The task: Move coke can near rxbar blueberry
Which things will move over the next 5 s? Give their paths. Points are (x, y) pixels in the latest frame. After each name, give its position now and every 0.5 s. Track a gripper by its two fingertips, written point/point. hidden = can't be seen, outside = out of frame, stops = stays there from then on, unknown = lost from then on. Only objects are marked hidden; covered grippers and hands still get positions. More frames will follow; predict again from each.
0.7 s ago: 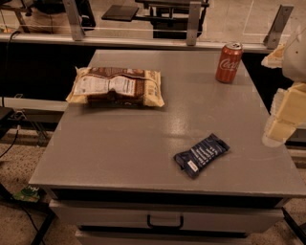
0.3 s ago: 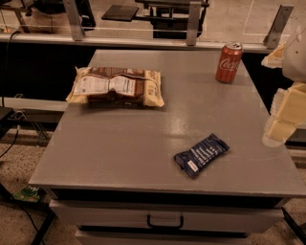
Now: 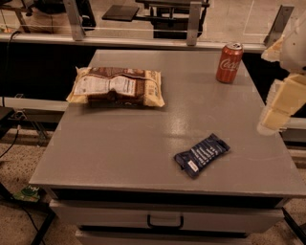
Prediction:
red coke can: (229, 63) (229, 63) (229, 63) (229, 63) (229, 63) (229, 63) (229, 63) (230, 62) (233, 60) (233, 64) (226, 81)
robot gripper: (264, 131)/(263, 56) (253, 108)/(259, 47) (245, 93)/(254, 44) (238, 80)/(247, 44) (232, 67)/(240, 44) (229, 65)/(236, 46) (225, 63)/(232, 49) (225, 61)/(230, 50) (228, 60)/(234, 48) (229, 65)/(235, 52) (224, 83)/(230, 68)

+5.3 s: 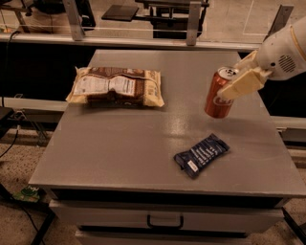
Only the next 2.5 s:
red coke can: (222, 92) (214, 104) (210, 109) (206, 111) stops
robot gripper: (221, 95)/(226, 78) (213, 108)/(218, 90) (210, 112)/(214, 94) (206, 113)/(210, 95) (203, 117)/(208, 94) (202, 120)/(208, 92)

